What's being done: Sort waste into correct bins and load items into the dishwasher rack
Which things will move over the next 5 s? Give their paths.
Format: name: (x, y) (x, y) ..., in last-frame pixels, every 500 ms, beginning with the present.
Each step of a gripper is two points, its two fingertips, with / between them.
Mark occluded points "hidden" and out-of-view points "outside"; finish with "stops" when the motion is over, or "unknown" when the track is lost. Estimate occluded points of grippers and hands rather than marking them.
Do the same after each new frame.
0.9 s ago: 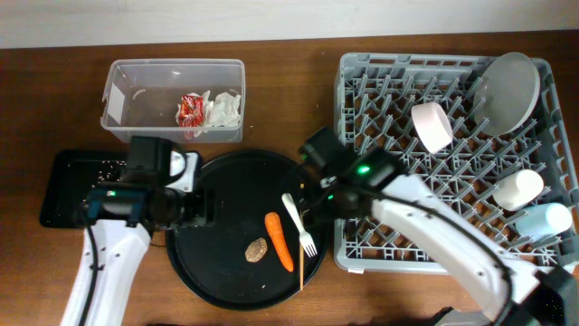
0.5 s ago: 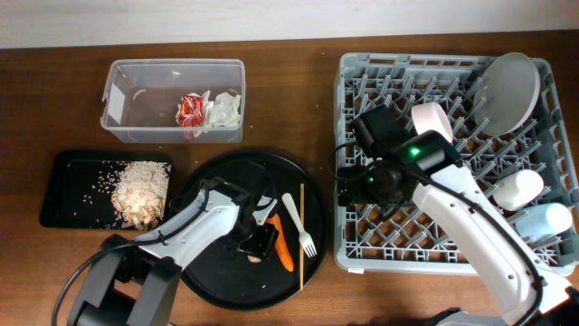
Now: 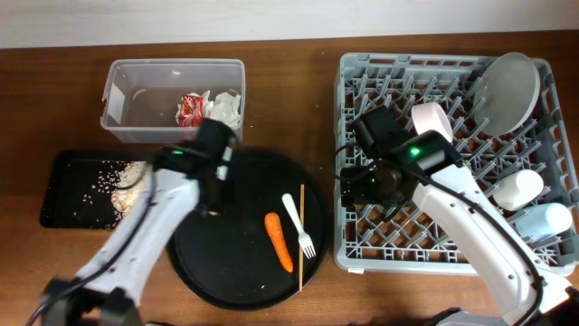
orange carrot: (278, 240) (278, 240) (278, 240) (278, 240) (200, 221) (122, 203) (104, 191) stops
white plastic fork: (299, 226) (299, 226) (299, 226) (296, 228) (294, 229) (293, 230) (292, 230) (292, 230) (299, 230) (303, 226) (322, 209)
wooden chopstick: (301, 237) (301, 237) (301, 237) (301, 237) (299, 239) (297, 241) (297, 241) (297, 241) (302, 241) (301, 245) (264, 259)
robot's left gripper: (216, 204)/(223, 205) (83, 202)/(108, 184) (226, 204)/(258, 197) (272, 244)/(289, 241) (193, 203)/(201, 200) (89, 208)/(96, 200) (134, 228)/(175, 203) (155, 255)/(198, 236) stops
robot's right gripper: (350, 195)/(396, 195) (351, 198)/(398, 198) (352, 198)/(398, 198) (393, 192)/(442, 200) (393, 192)/(442, 200) (394, 194)/(443, 202) (368, 200)/(416, 200) (279, 241)/(314, 230) (298, 250)/(313, 246) (306, 245)/(311, 243) (302, 217)/(302, 217)

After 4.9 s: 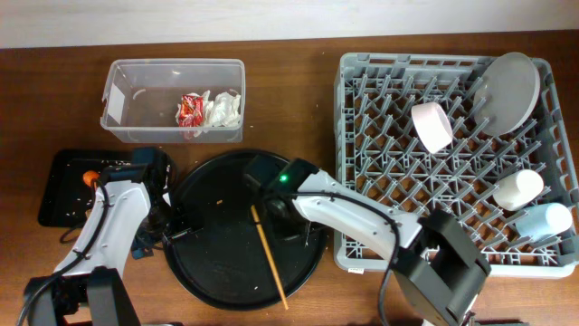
white plastic fork: (306, 220) (389, 163) (375, 184) stops
wooden chopstick: (270, 257) (243, 267) (243, 267) (243, 267) (287, 239) (331, 210) (375, 182) stops
robot's left gripper: (156, 253)/(198, 234) (155, 252)/(198, 234) (155, 253)/(198, 235) (126, 253)/(166, 225) (125, 253)/(165, 226) (125, 253)/(165, 225) (205, 205)/(247, 216) (148, 221)/(202, 229) (148, 222)/(202, 230) (148, 222)/(202, 230) (161, 200)/(211, 208)
robot's right gripper: (301, 234)/(302, 234) (391, 176)/(392, 176) (369, 191)/(384, 192) (240, 271)/(257, 260) (316, 182)/(316, 181) (382, 187)/(397, 189) (391, 152)/(433, 161) (427, 225)/(480, 225) (414, 193)/(465, 186) (401, 200)/(448, 194) (402, 200)/(449, 194)

